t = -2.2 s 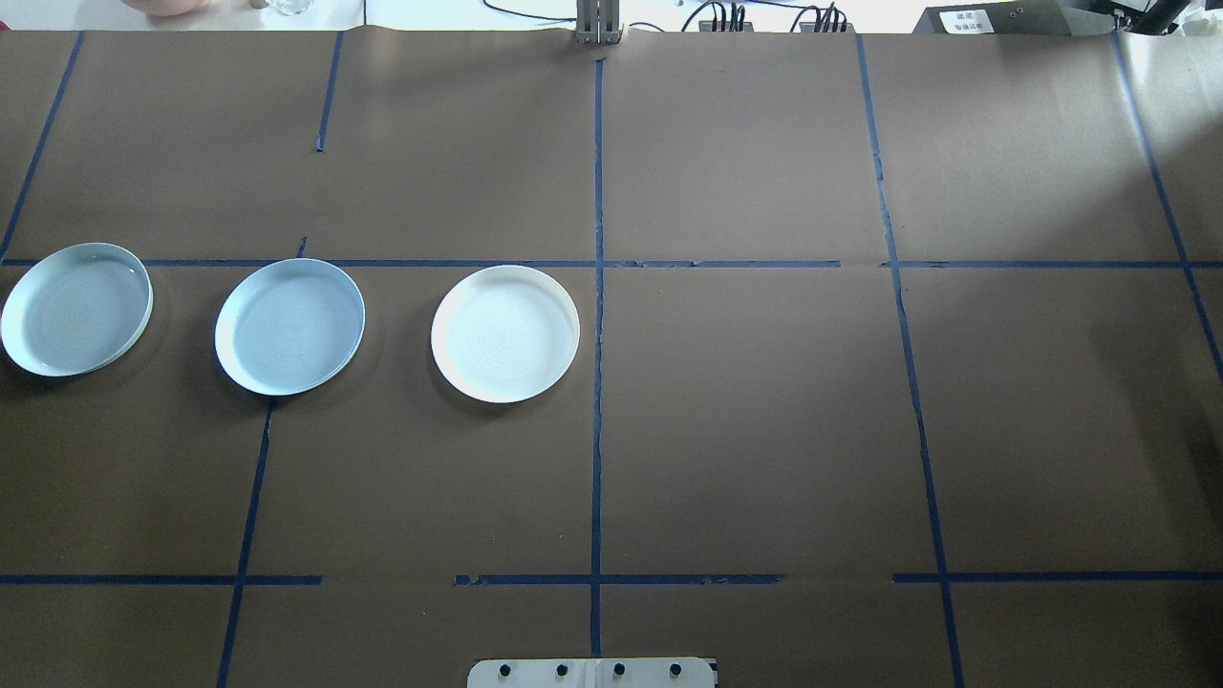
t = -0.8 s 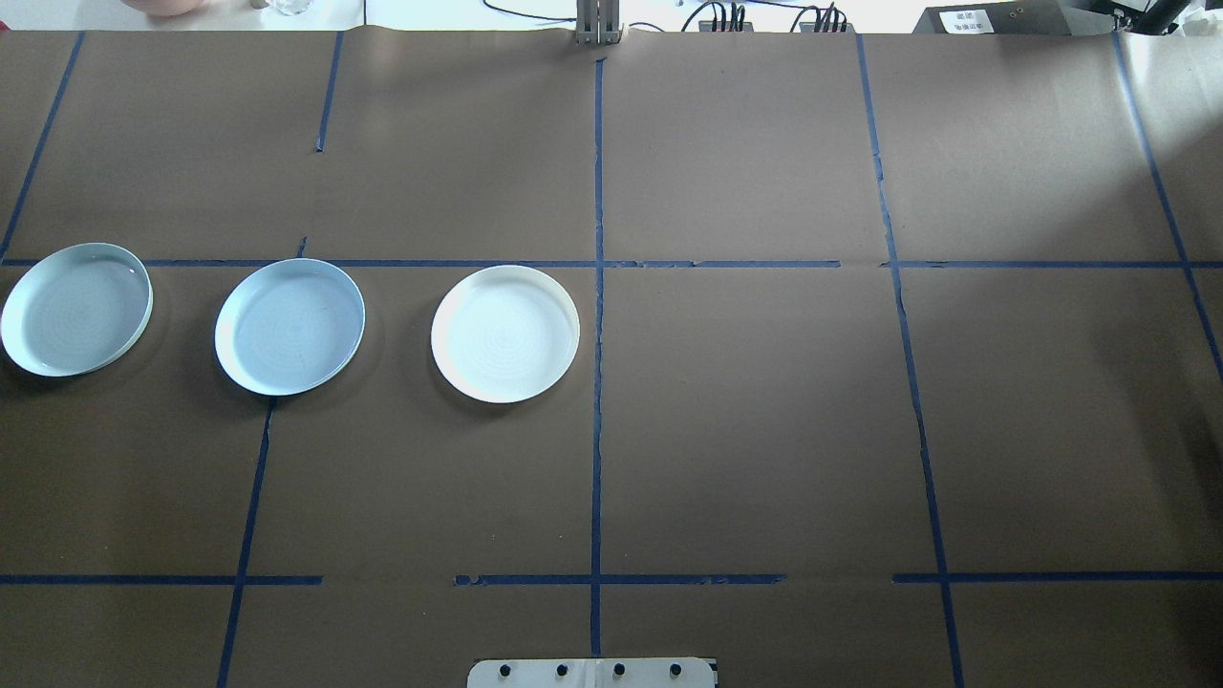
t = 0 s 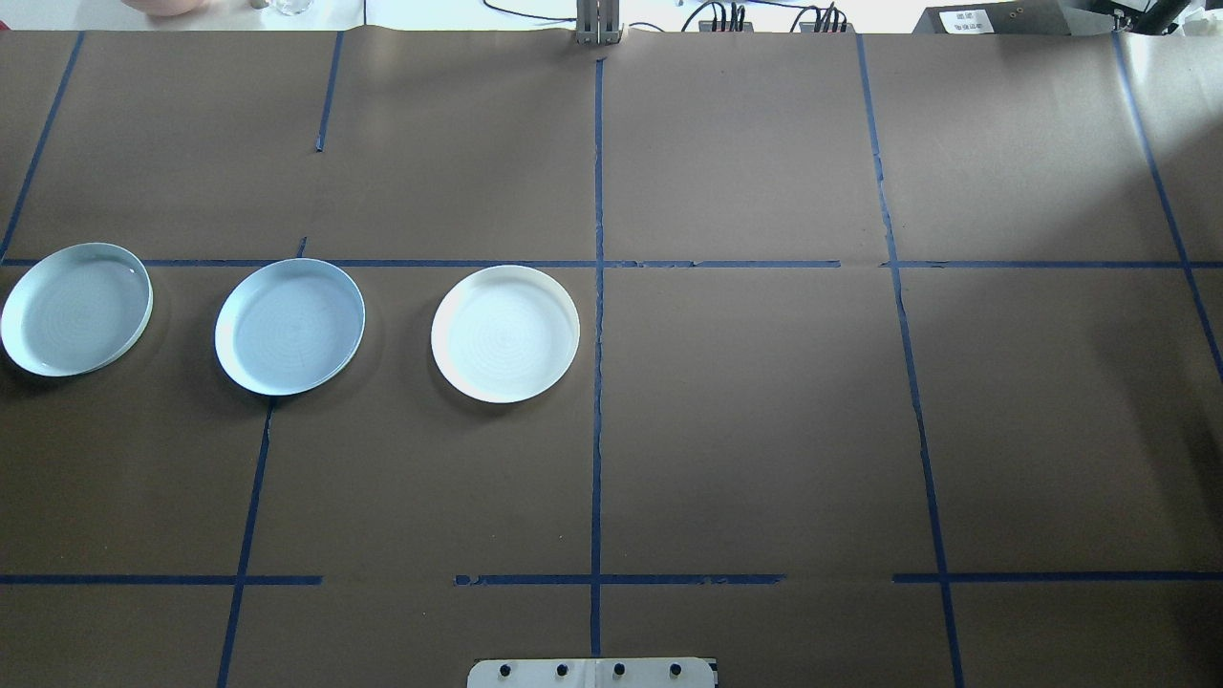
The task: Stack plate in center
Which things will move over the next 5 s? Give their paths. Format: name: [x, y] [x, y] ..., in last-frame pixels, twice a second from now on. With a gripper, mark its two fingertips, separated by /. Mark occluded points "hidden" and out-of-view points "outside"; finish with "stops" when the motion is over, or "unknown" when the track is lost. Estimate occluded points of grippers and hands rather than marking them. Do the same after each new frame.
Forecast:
pale blue plate: [76, 308] [76, 308] [76, 308] [74, 309] [72, 294] [108, 285] [223, 295] [265, 314] [284, 320] stops
robot gripper: outside [23, 300]/[4, 315] [26, 305]/[5, 319] [19, 306]/[13, 311] [11, 290]/[6, 296] outside [160, 289]/[154, 294] [202, 307]/[197, 313] [222, 314]/[217, 320] [224, 313]/[218, 319] [233, 312]/[209, 323]

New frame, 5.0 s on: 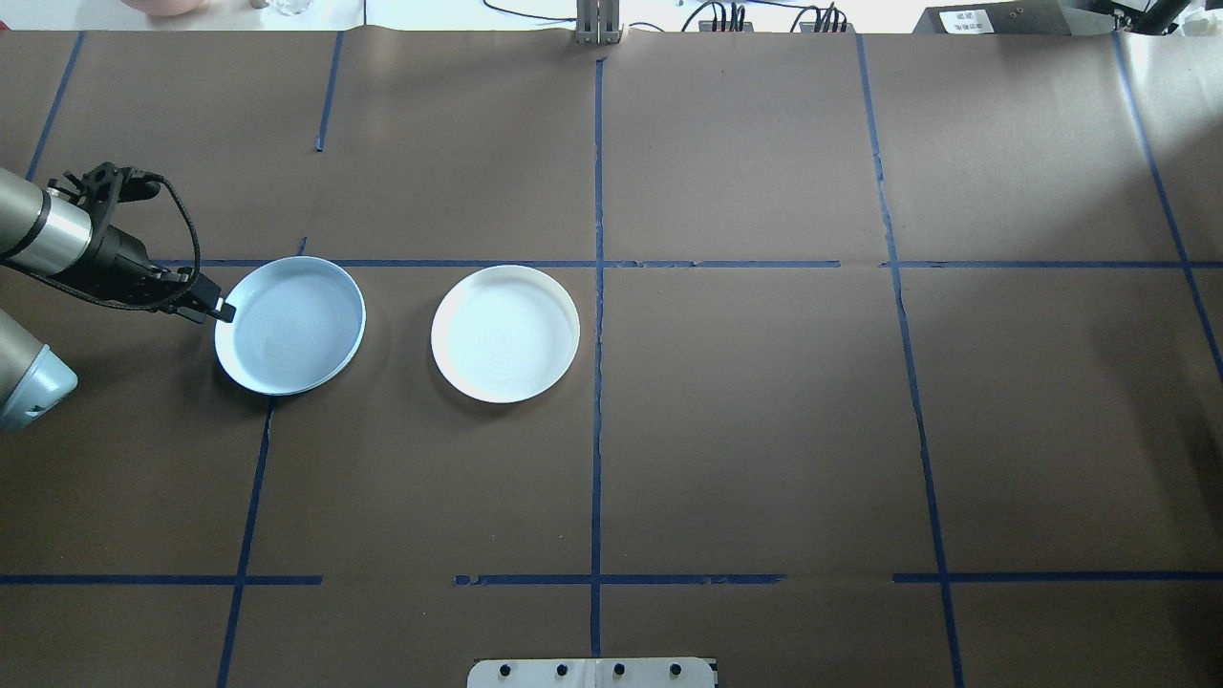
white plate: [504, 333] [504, 333] [504, 333] [504, 333] [504, 333] [507, 330] [433, 304] [330, 297] [280, 306] [277, 312] [285, 320]
robot gripper: [233, 312]/[208, 323] [308, 284]/[271, 304] [423, 299]/[384, 316] [445, 309]/[406, 325] [455, 325]/[431, 336] [446, 329]/[441, 335] [368, 302]/[362, 307] [264, 289]/[259, 296] [214, 295]/[208, 302] [207, 297]/[201, 305] [215, 296]/[193, 307]

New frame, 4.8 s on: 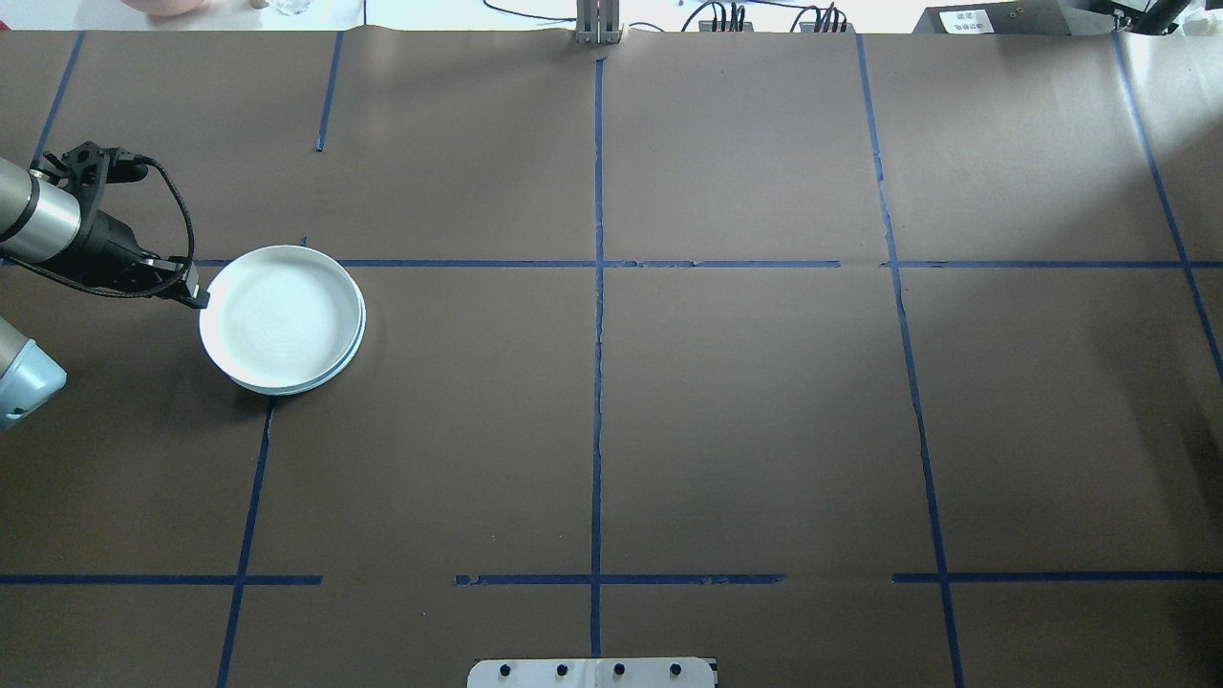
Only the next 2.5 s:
robot gripper: [208, 298]/[201, 306] [195, 283]/[162, 298] [71, 229]/[38, 248] outside outside outside

